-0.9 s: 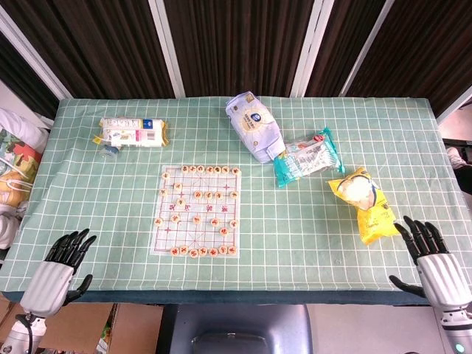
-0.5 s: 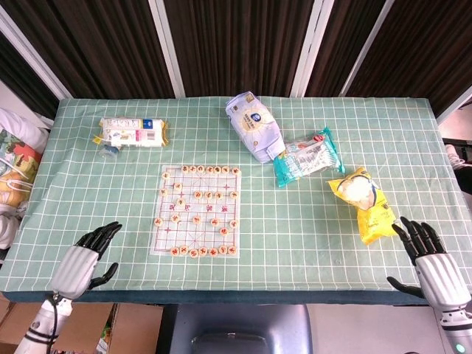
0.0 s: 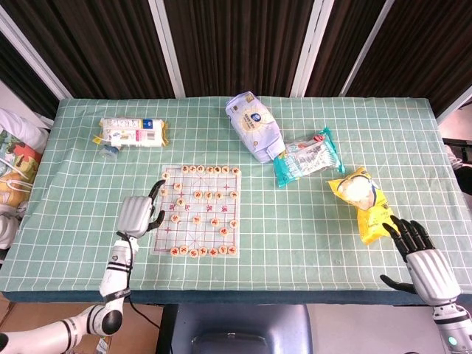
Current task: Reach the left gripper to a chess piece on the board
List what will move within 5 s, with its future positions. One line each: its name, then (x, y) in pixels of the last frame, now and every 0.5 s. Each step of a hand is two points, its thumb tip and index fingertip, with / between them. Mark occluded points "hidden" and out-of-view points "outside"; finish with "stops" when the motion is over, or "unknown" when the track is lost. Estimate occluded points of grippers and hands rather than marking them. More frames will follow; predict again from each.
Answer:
round wooden chess piece: (178, 187) (178, 187) (178, 187) (179, 187) (183, 186) (193, 186) (197, 186) stops
left hand: (163, 211)/(165, 181) (172, 194)/(173, 176) (176, 193)/(176, 179) (179, 192)/(179, 182) (184, 191)/(184, 181) (194, 191)/(193, 181) (198, 192)/(198, 182) (200, 191)/(200, 181) (192, 197)/(192, 182) (151, 228)/(152, 204) (110, 259)/(111, 225)

